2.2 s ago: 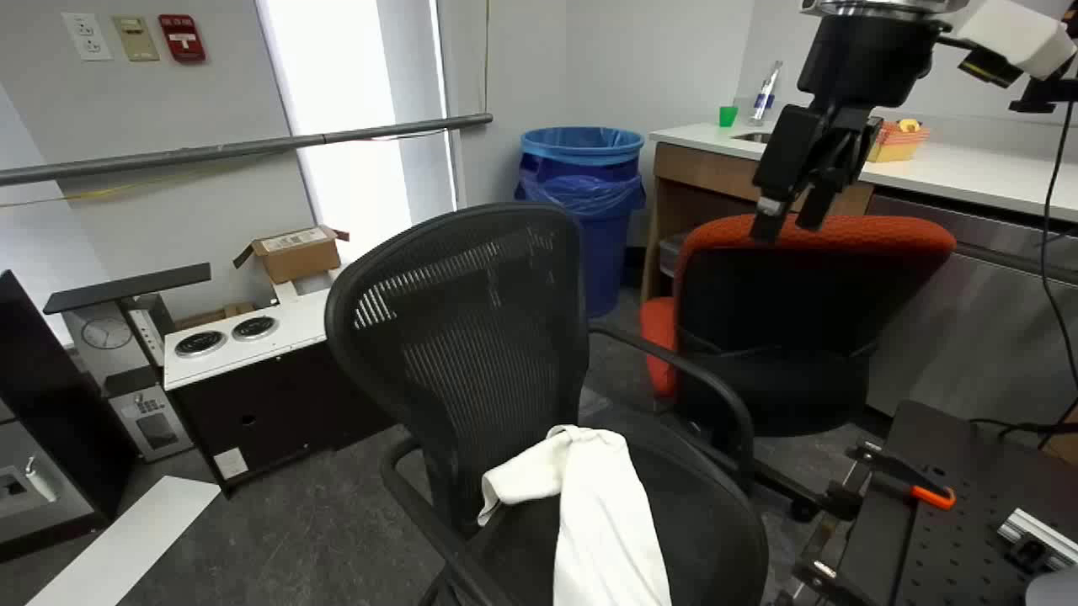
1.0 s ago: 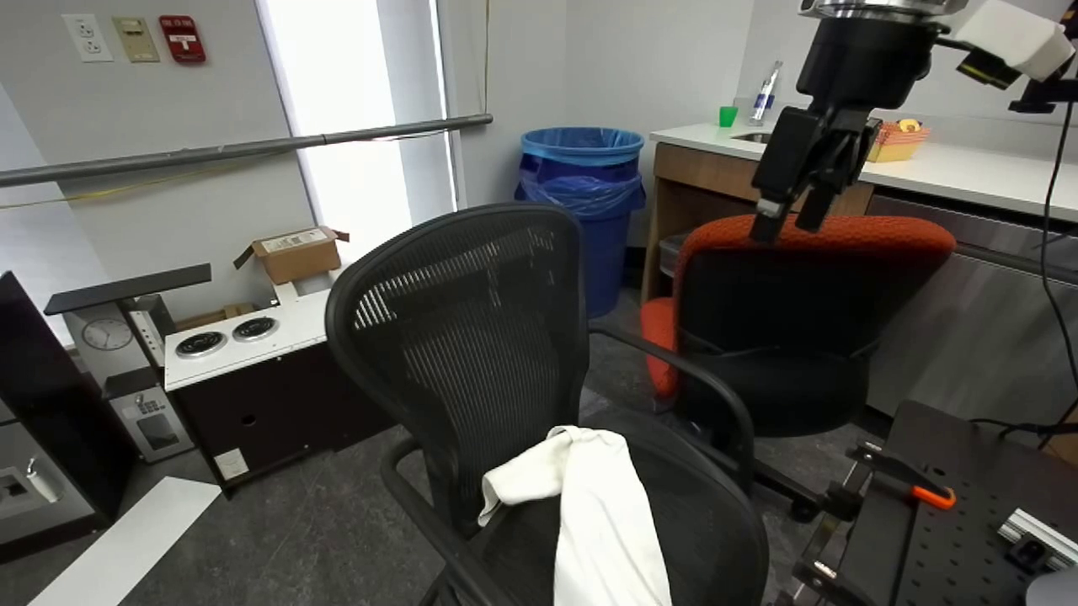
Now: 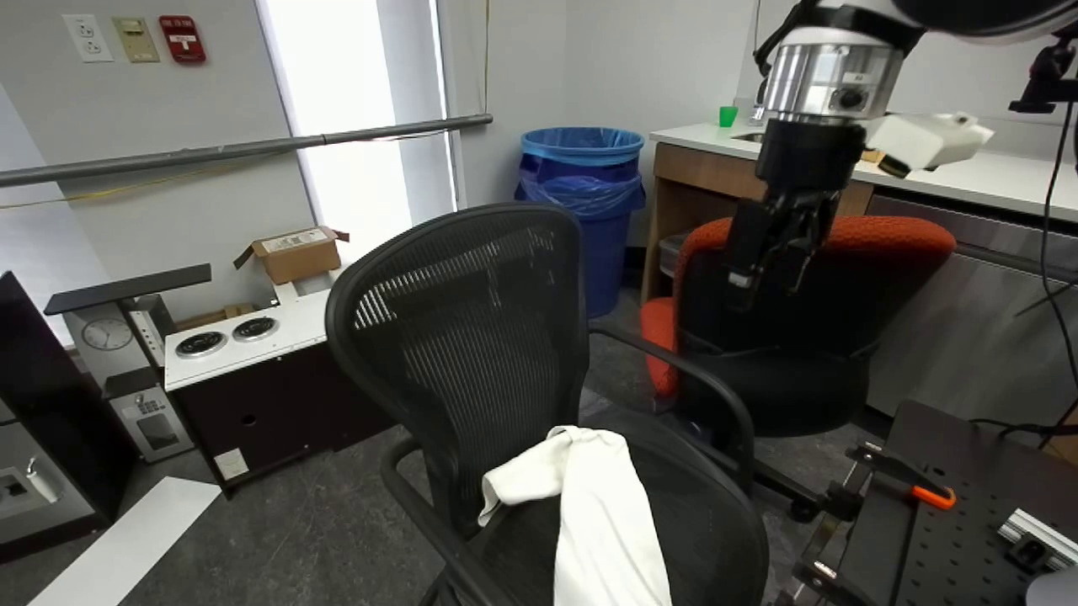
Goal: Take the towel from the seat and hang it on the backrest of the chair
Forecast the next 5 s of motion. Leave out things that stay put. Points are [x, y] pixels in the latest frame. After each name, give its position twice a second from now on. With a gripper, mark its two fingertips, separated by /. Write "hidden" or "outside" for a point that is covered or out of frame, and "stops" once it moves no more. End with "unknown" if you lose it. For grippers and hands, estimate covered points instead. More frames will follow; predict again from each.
gripper: [783, 285]/[739, 305] [725, 331]/[681, 353] [687, 365]/[644, 390] [686, 360]/[643, 384] [669, 359]/[625, 382] [631, 369]/[591, 391] [606, 375]/[568, 397] [599, 397]/[563, 420] [595, 422]/[561, 447] [587, 444]/[554, 470] [593, 458]/[564, 483]

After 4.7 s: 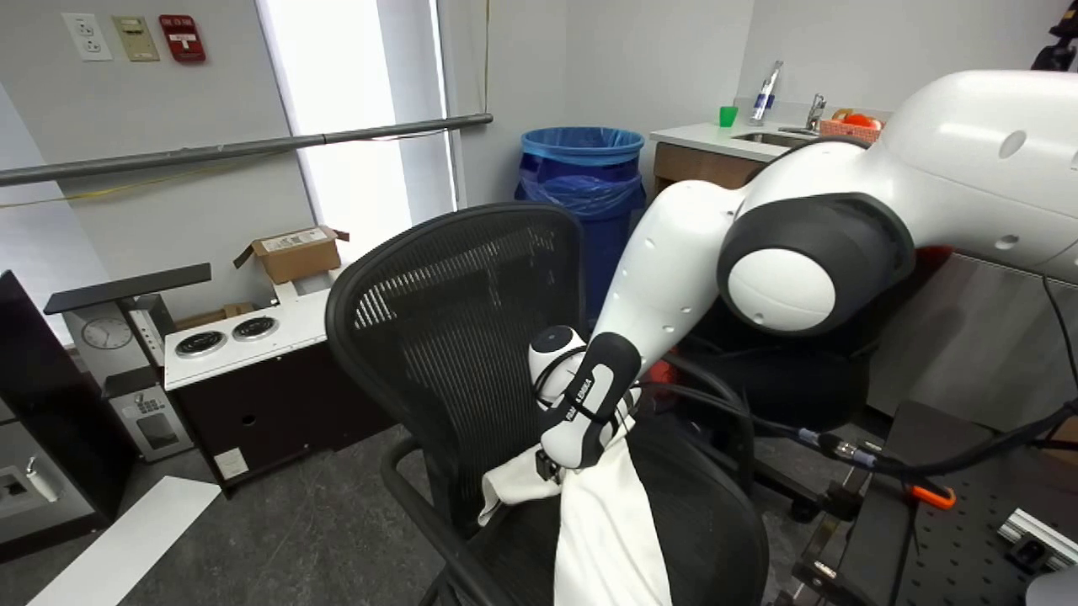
gripper: [589, 452]/[558, 479] [588, 462]/[566, 480] [555, 441]/[552, 443] [558, 447]/[553, 450] [575, 449]/[549, 467] [599, 451]/[565, 477] [597, 449]/[564, 475] [595, 452]/[563, 475] [589, 464]/[575, 474] [572, 473]/[570, 474] [558, 447]/[556, 447]

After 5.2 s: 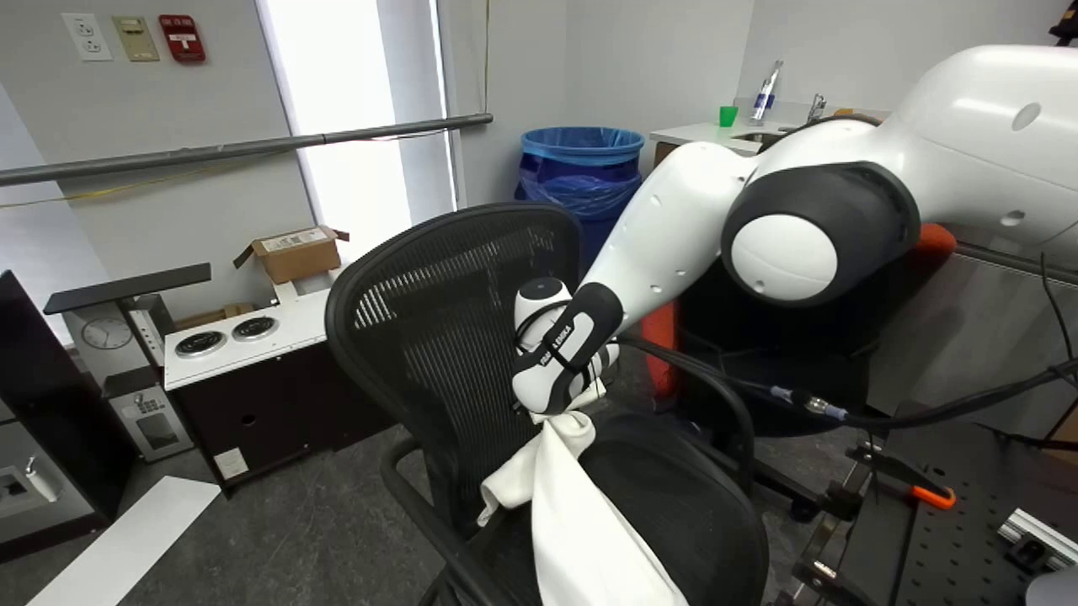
white towel: [583, 520] [574, 514] [562, 502] [545, 480] [538, 467] [539, 470] [508, 409] [474, 344] [450, 297] stops
gripper: [544, 424]/[543, 425] [519, 400]/[517, 400] [495, 370]/[493, 370] [478, 296]/[476, 296] [482, 293]/[480, 293] [482, 294]/[480, 294] [449, 255]/[447, 255] [405, 146]/[402, 146] [397, 91]/[395, 90] [399, 107]/[397, 106] [408, 115]/[385, 110]

